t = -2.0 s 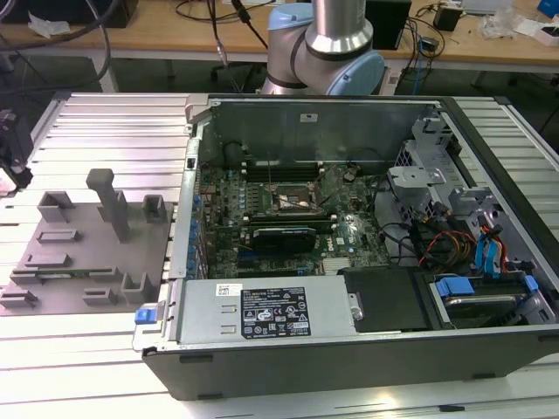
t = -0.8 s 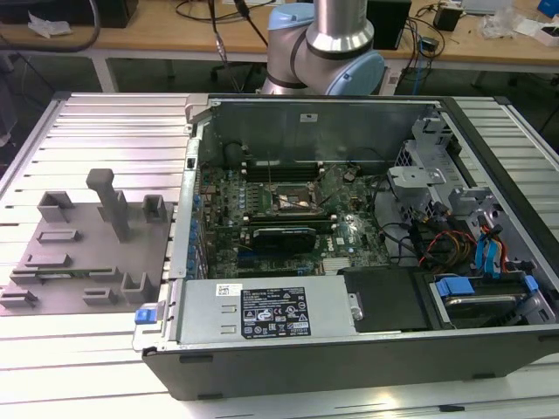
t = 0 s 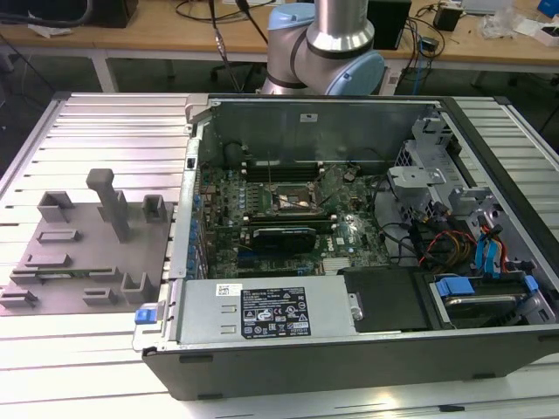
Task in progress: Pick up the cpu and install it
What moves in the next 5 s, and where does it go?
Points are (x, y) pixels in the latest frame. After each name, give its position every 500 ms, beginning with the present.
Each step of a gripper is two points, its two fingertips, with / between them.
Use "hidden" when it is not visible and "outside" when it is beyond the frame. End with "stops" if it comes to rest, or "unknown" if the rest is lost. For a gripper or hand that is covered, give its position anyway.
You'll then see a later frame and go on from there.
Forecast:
silver square CPU chip: hidden hidden hidden hidden hidden hidden hidden hidden (62, 106) (81, 106) (97, 106)
gripper: (8, 149)/outside (2, 139)/outside outside outside outside (44, 115)/(1, 116) (67, 115)/(24, 116) (82, 115)/(40, 116) (97, 115)/(55, 116) (116, 115)/(74, 116) (131, 115)/(90, 116)

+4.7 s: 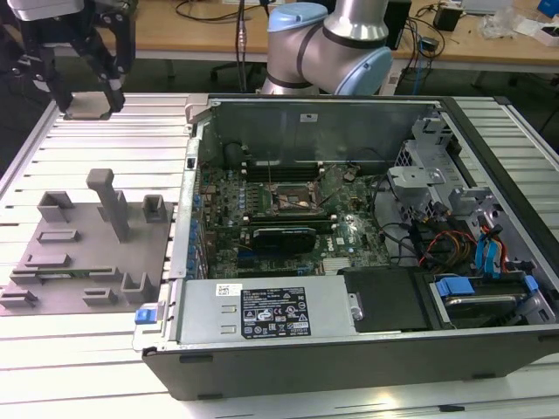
silver square CPU chip: (88, 106) (103, 106) (119, 106) (134, 106) (148, 106) (162, 106) (176, 106) (190, 106) (205, 106) (221, 106) (239, 106)
gripper: (121, 115)/(80, 116) (136, 115)/(95, 116) (155, 115)/(114, 116) (167, 115)/(126, 116) (183, 115)/(143, 116) (195, 115)/(155, 116) (216, 115)/(176, 115) (218, 115)/(178, 115) (229, 115)/(190, 115) (243, 115)/(204, 115) (253, 115)/(214, 115)

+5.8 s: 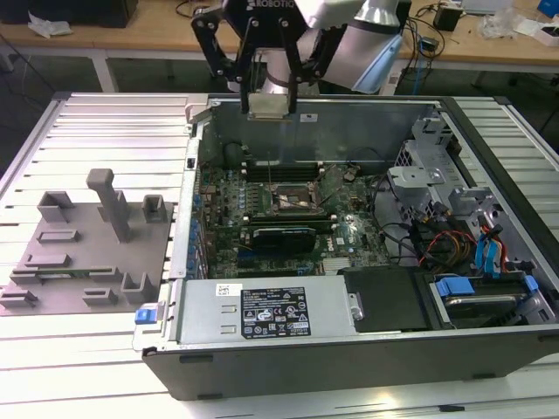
silver square CPU chip: (268, 107) (282, 113) (287, 117) (286, 121) (286, 121) (284, 121) (283, 121) (283, 121) (282, 120) (283, 123) (283, 127)
gripper: (279, 115)/(241, 115) (305, 117)/(267, 117) (306, 127)/(269, 127) (305, 128)/(269, 128) (303, 128)/(268, 128) (302, 128)/(268, 128) stops

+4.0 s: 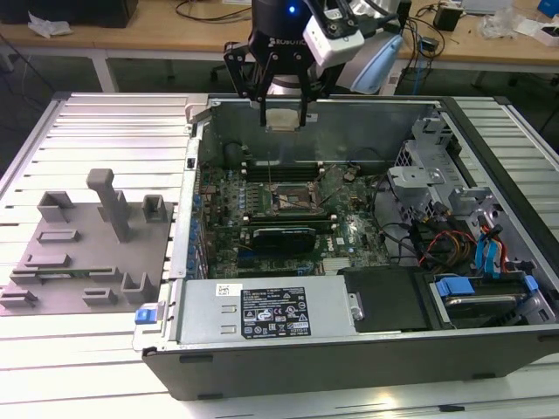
silver square CPU chip: (282, 120) (283, 123) (283, 127) (284, 131) (285, 134) (287, 143) (290, 152) (293, 161) (296, 168) (295, 172) (296, 173)
gripper: (299, 126)/(266, 126) (298, 126)/(266, 126) (297, 127)/(266, 127) (297, 127)/(265, 127) (299, 139)/(269, 139) (306, 147)/(276, 148) (307, 155)/(278, 155) (306, 163)/(278, 164) (309, 170)/(281, 171) (308, 174)/(281, 176) (309, 176)/(282, 177)

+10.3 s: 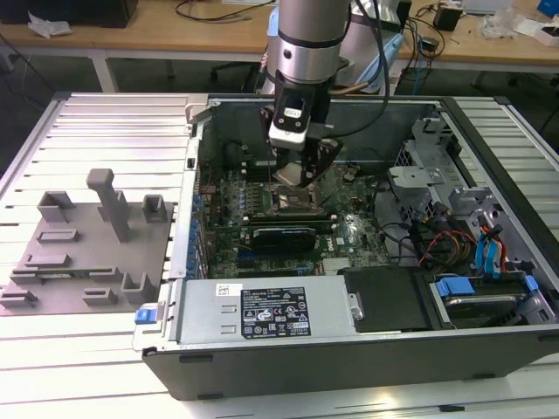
silver square CPU chip: (290, 175) (289, 175) (289, 175) (289, 175) (289, 175) (290, 175) (291, 175) (293, 175) (293, 181) (295, 186) (297, 189)
gripper: (303, 185)/(283, 171) (302, 185)/(284, 171) (300, 186)/(285, 170) (298, 187)/(286, 170) (296, 187)/(287, 169) (294, 188)/(288, 169) (292, 188)/(289, 169) (296, 188)/(293, 169) (295, 193)/(292, 175) (297, 199)/(294, 180) (299, 201)/(296, 183)

